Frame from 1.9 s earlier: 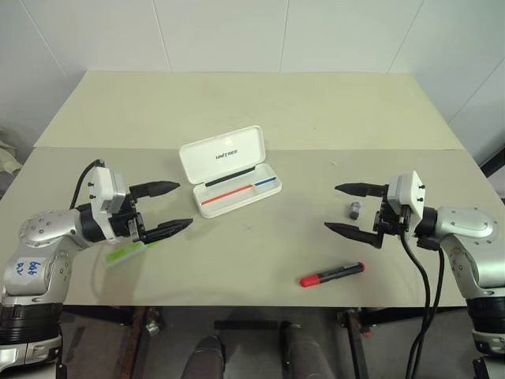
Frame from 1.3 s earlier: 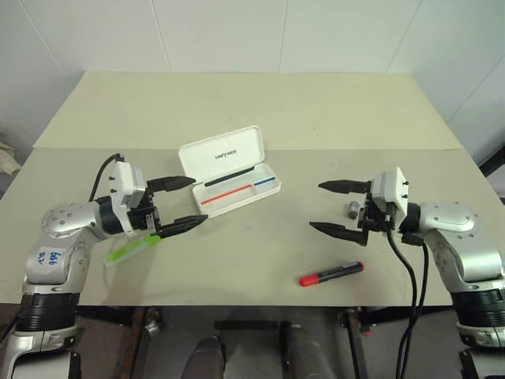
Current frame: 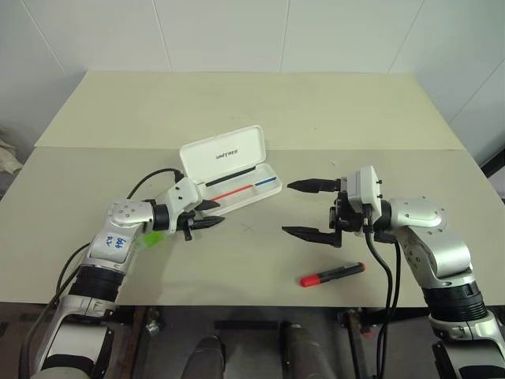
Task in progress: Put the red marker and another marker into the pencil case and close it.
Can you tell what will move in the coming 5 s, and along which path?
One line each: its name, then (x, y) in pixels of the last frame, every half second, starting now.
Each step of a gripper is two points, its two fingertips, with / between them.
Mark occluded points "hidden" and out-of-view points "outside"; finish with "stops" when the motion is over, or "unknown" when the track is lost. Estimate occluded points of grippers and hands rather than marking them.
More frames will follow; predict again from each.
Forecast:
white pencil case: (230, 171) (229, 170) (237, 173) (256, 199) (256, 202) (253, 205) stops
red-capped black marker: (333, 275) (333, 275) (333, 275) (333, 275) (333, 275) (333, 275) (333, 275) (333, 275) (333, 275) (329, 270) (317, 253)
left gripper: (220, 205)/(226, 218) (223, 205)/(226, 218) (225, 208)/(228, 214) (230, 234)/(231, 241) (231, 237)/(233, 244) (234, 240)/(234, 251) (243, 230)/(239, 265) (214, 220)/(211, 263) (192, 204)/(192, 246) (185, 198)/(186, 241) (181, 198)/(184, 240)
right gripper: (287, 186)/(282, 227) (287, 178)/(281, 222) (286, 171)/(279, 216) (317, 187)/(310, 227) (322, 190)/(314, 229) (325, 192)/(317, 231) (320, 194)/(312, 232) (339, 219)/(336, 257) (338, 252)/(343, 291) (333, 260)/(334, 278) (323, 248)/(322, 259)

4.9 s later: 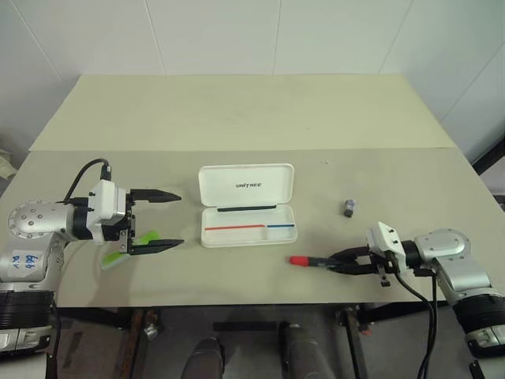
red-capped black marker: (323, 263) (295, 216) (258, 213) (246, 212) stops
green highlighter: (132, 249) (132, 249) (132, 249) (132, 249) (132, 249) (132, 249) (132, 249) (138, 238) (145, 224) (176, 220) (214, 223)
left gripper: (181, 198)/(184, 241) (178, 197)/(182, 238) (181, 195)/(186, 237) (183, 195)/(188, 237) (185, 197)/(189, 238) (139, 217)/(151, 252) (124, 232)/(137, 262) (131, 227)/(143, 250) (143, 217)/(151, 233) (175, 213)/(180, 229) (213, 215)/(216, 232)
right gripper: (328, 257)/(327, 268) (302, 210)/(301, 222) (266, 208)/(266, 219) (250, 202)/(253, 222) (249, 193)/(255, 230) (288, 194)/(293, 234) (295, 195)/(299, 236) (297, 195)/(299, 236) (300, 194)/(301, 236) (306, 199)/(304, 239) (311, 204)/(306, 244)

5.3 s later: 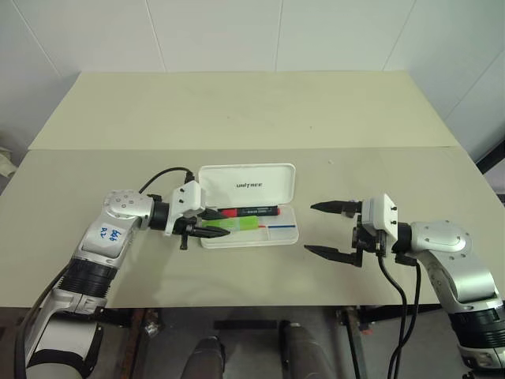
green highlighter: (230, 225) (237, 230) (240, 232) stops
small grey sharpener: (355, 210) (355, 210) (355, 210) (355, 210) (355, 210) (355, 210) (350, 208) (343, 205) (334, 205) (310, 217) (285, 228)
left gripper: (229, 217)/(230, 233) (235, 222)/(237, 238) (239, 223)/(240, 238) (242, 222)/(242, 241) (247, 211)/(245, 246) (230, 193)/(231, 231) (221, 185)/(222, 224) (219, 184)/(220, 223) (213, 183)/(215, 222) (202, 181)/(206, 220) (190, 190)/(196, 226)
right gripper: (310, 207)/(304, 246) (311, 206)/(303, 246) (311, 205)/(302, 245) (311, 205)/(301, 243) (320, 196)/(304, 227) (358, 195)/(329, 210) (363, 202)/(333, 210) (352, 200)/(331, 205) (337, 200)/(327, 204) (304, 213)/(303, 222) (280, 223)/(278, 233)

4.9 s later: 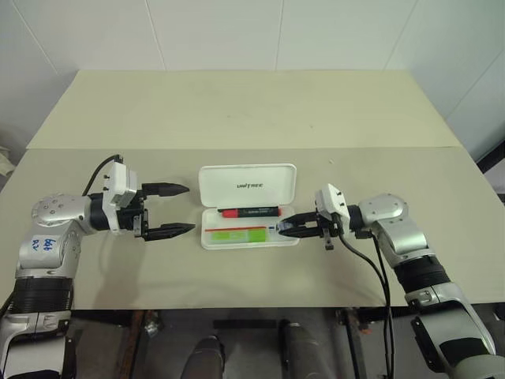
white pencil case: (249, 205) (249, 205) (249, 205) (249, 205) (249, 205) (249, 205) (249, 205) (250, 206) (251, 207) (252, 210) (253, 218)
left gripper: (190, 189)/(196, 226) (189, 192)/(196, 229) (189, 191)/(196, 228) (192, 184)/(200, 222) (189, 184)/(196, 220) (196, 189)/(197, 192) (196, 148)/(198, 151) (204, 157)/(206, 159) (213, 162)/(214, 164) (218, 167)/(219, 170) (223, 183)/(224, 185)
right gripper: (281, 222)/(279, 232) (279, 227)/(277, 237) (271, 221)/(274, 244) (280, 208)/(284, 244) (321, 177)/(317, 213) (320, 176)/(315, 213) (316, 177)/(312, 214) (315, 181)/(310, 218) (314, 186)/(308, 223) stops

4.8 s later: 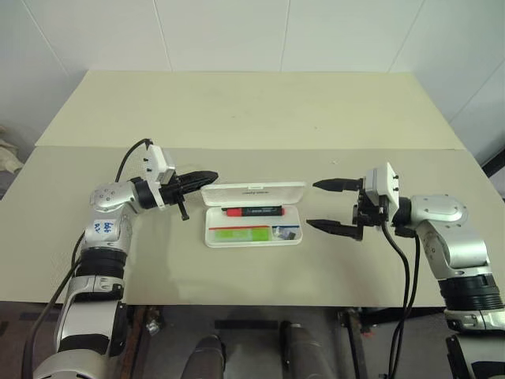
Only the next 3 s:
white pencil case: (253, 215) (252, 223) stops
left gripper: (218, 174)/(219, 176) (232, 197)/(233, 199) (237, 222)/(237, 225) (241, 229)/(241, 232) (243, 219)/(243, 221) (207, 189)/(211, 203) (194, 178)/(204, 210)
right gripper: (312, 185)/(306, 221) (310, 187)/(304, 223) (309, 193)/(302, 229) (309, 195)/(300, 231) (306, 191)/(297, 227) (311, 189)/(303, 225) (323, 183)/(316, 220)

